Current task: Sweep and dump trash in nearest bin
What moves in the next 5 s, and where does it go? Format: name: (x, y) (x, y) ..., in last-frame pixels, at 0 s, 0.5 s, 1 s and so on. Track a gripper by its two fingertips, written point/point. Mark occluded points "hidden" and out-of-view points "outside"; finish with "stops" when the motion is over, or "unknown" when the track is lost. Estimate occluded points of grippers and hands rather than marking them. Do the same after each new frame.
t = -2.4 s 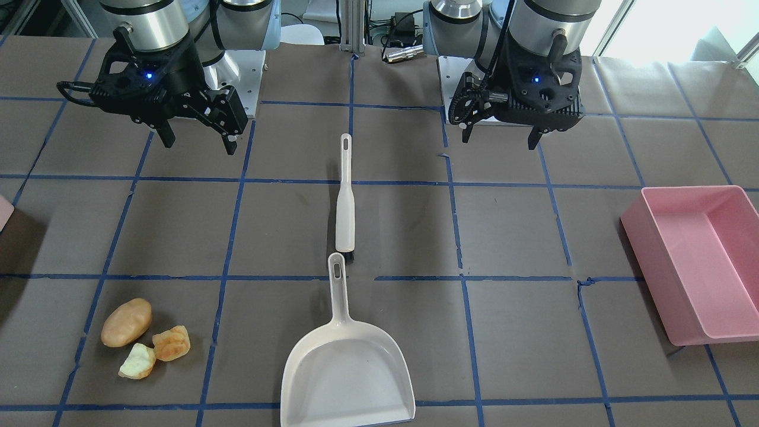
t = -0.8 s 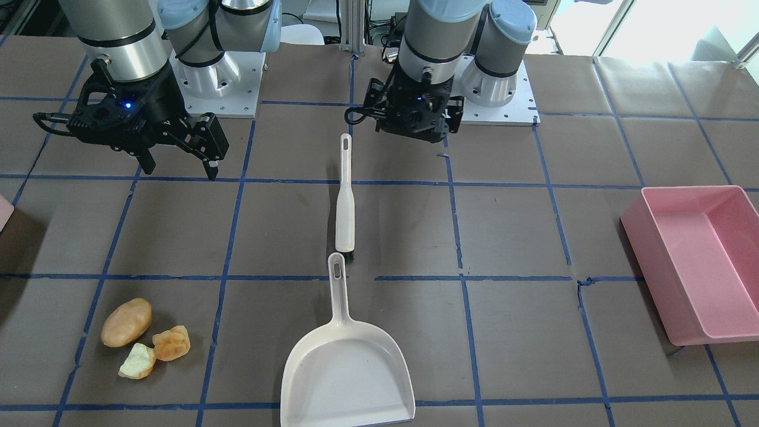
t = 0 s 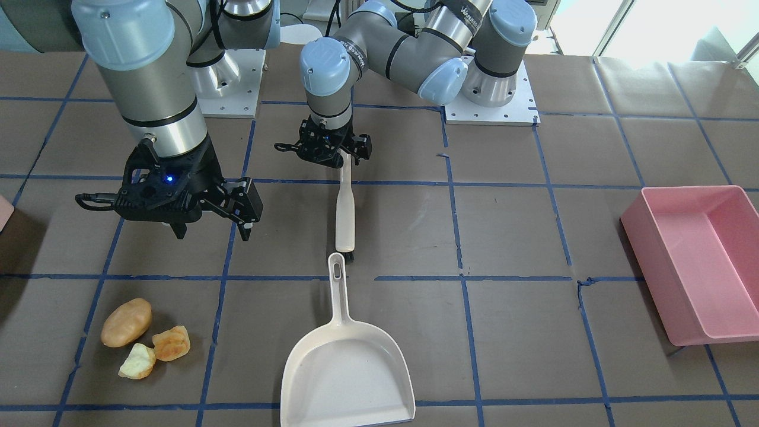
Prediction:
white hand brush with black bristles: (345, 200) (345, 201) (344, 202) (338, 202) (327, 201) (326, 205) (354, 190) (394, 194) (435, 201) (461, 206) (479, 210)
robot's left gripper: (356, 160)/(320, 152) (350, 161)/(321, 153) (347, 161)/(326, 155) (348, 161)/(327, 155) (346, 161)/(331, 157) (346, 161)/(338, 159) (367, 144)/(358, 142) (391, 134)/(382, 133) (429, 136)/(418, 136) (468, 144)/(457, 144) (475, 143)/(464, 143)
robot's right gripper: (245, 233)/(187, 230) (235, 227)/(176, 226) (239, 225)/(179, 225) (240, 225)/(180, 225) (240, 225)/(180, 225) (240, 225)/(181, 225) (251, 226)/(192, 224) (315, 247)/(261, 252) (344, 263)/(296, 271) (352, 264)/(307, 272) (350, 267)/(313, 274)

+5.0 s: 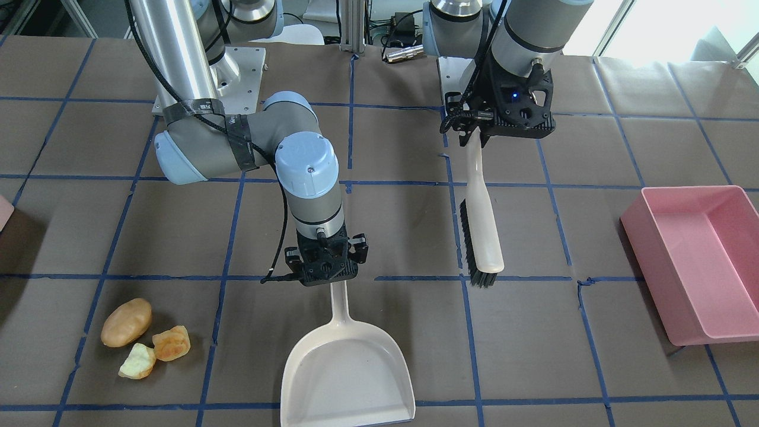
white hand brush with black bristles: (479, 210) (479, 210) (478, 209) (475, 210) (453, 226) (402, 259) (359, 288) (328, 309) (297, 327) (268, 331) (239, 334)
white plastic dustpan: (346, 364) (351, 362) (340, 362) (279, 355) (185, 330) (113, 290) (69, 260) (58, 242) (50, 234) (48, 260) (48, 286)
robot's left gripper: (475, 143)/(464, 143) (475, 143)/(464, 142) (474, 143)/(463, 142) (472, 146)/(461, 145) (468, 149)/(457, 148) (426, 172)/(415, 172) (355, 225)/(343, 225) (323, 246)/(312, 246) (318, 255)/(307, 254) (299, 273)/(287, 271) (267, 271)/(257, 269)
robot's right gripper: (351, 267)/(313, 274) (342, 271)/(324, 274) (332, 269)/(315, 272) (283, 256)/(264, 259) (190, 215)/(168, 218) (92, 176)/(69, 181) (19, 151)/outside (1, 131)/outside outside outside outside

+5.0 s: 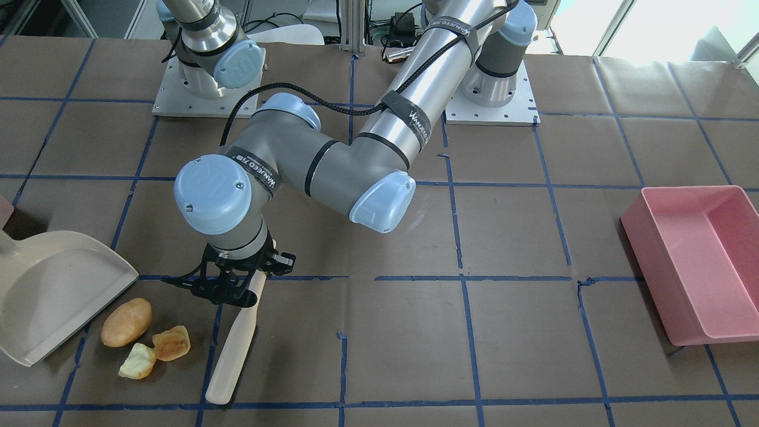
white hand brush with black bristles: (240, 334) (212, 322) (180, 303) (139, 270) (99, 237) (108, 254) (148, 310) (171, 341) (144, 306) (117, 271) (111, 263)
white plastic dustpan: (47, 286) (57, 287) (65, 289) (72, 291) (79, 293) (81, 292) (81, 292) (82, 293) (84, 293) (87, 293) (79, 297)
brown oval potato: (126, 323) (126, 323) (120, 315) (102, 293) (83, 270) (95, 261) (111, 266) (121, 269) (116, 263) (112, 257) (100, 261)
orange bread chunk: (172, 343) (166, 341) (151, 334) (120, 318) (89, 301) (90, 305) (93, 308) (95, 305) (94, 296) (93, 286) (84, 291)
pale yellow-green food chunk: (138, 362) (135, 362) (129, 362) (112, 358) (96, 354) (94, 353) (95, 353) (92, 348) (80, 330) (68, 313) (57, 317)
robot's left gripper: (268, 271)/(258, 269) (235, 274)/(226, 271) (211, 259)/(202, 256) (164, 231)/(157, 225) (153, 205)/(147, 199) (176, 229)/(169, 223) (235, 307)/(229, 300) (229, 310)/(224, 302) (200, 276)/(196, 269) (177, 244)/(174, 236) (172, 232)/(168, 225)
robot's right gripper: outside outside (1, 219)/outside (9, 224)/outside (12, 226)/outside (13, 226)/outside (15, 227)/(2, 241) (17, 228)/(3, 241) (21, 230)/(8, 243) (21, 230)/(8, 243) (13, 232)/outside

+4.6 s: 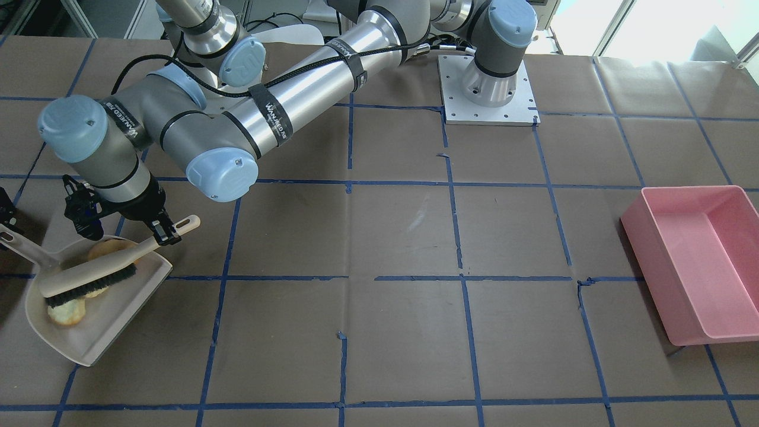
white hand brush with black bristles: (113, 266) (111, 262) (182, 249) (299, 229) (345, 218) (358, 210) stops
white plastic dustpan: (88, 293) (78, 298) (57, 303) (30, 307) hidden hidden hidden hidden hidden hidden hidden
brown oval potato: (111, 256) (98, 261) (76, 269) (49, 279) hidden hidden hidden hidden hidden hidden hidden
orange bread chunk: (93, 285) (82, 292) (55, 300) (18, 307) hidden hidden hidden hidden hidden hidden hidden
robot's left gripper: (176, 240)/(172, 233) (174, 232)/(169, 224) (249, 208)/(241, 202) (347, 167)/(338, 164) (361, 168)/(352, 166) (361, 157)/(352, 157) (360, 160)/(351, 159) (365, 164)/(356, 164) (364, 166)/(356, 165) (368, 166)/(355, 166) (380, 165)/(343, 165)
robot's right gripper: (21, 230)/(8, 243) (8, 233)/outside outside outside outside outside outside outside outside outside outside

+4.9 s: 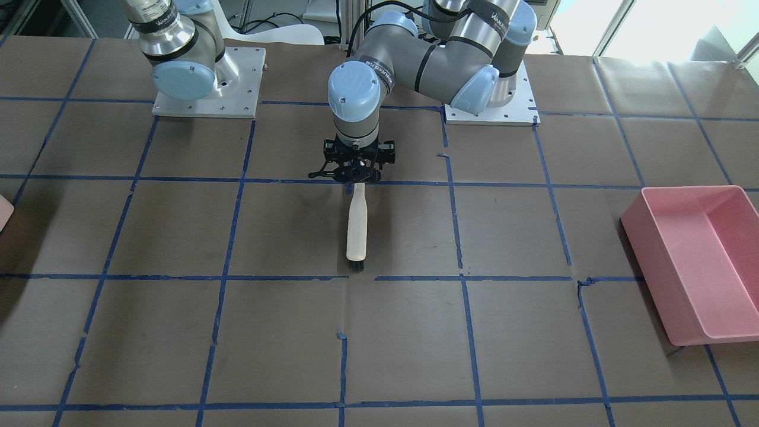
white plastic dustpan: hidden hidden hidden hidden hidden hidden hidden hidden hidden (144, 303) (229, 323)
robot's left gripper: (378, 165)/(345, 165) (385, 175)/(345, 171) (428, 208)/(380, 202) (489, 213)/(435, 210) (494, 188)/(437, 182) (499, 196)/(442, 188) (512, 199)/(454, 193) stops
robot's right gripper: outside outside outside outside outside outside outside outside (23, 156)/(5, 159) (156, 204)/(137, 205) (272, 229)/(254, 229)

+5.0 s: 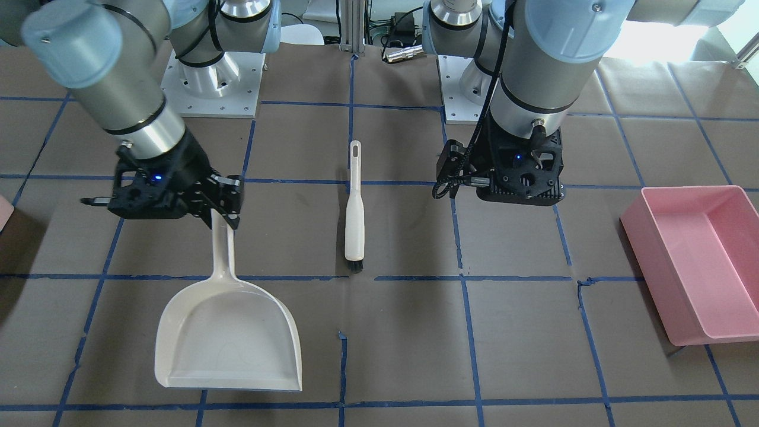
white plastic dustpan: (228, 323) (333, 331) (350, 330) (357, 326) (363, 322) stops
robot's right gripper: (270, 229)/(252, 228) (342, 242)/(325, 242) (351, 239)/(334, 241) (353, 238)/(336, 239) (360, 234)/(344, 236) (368, 234)/(336, 237) (365, 239)/(317, 243) (327, 259)/(273, 260) (221, 264)/(163, 259) (112, 265)/(50, 260) (4, 240)/outside

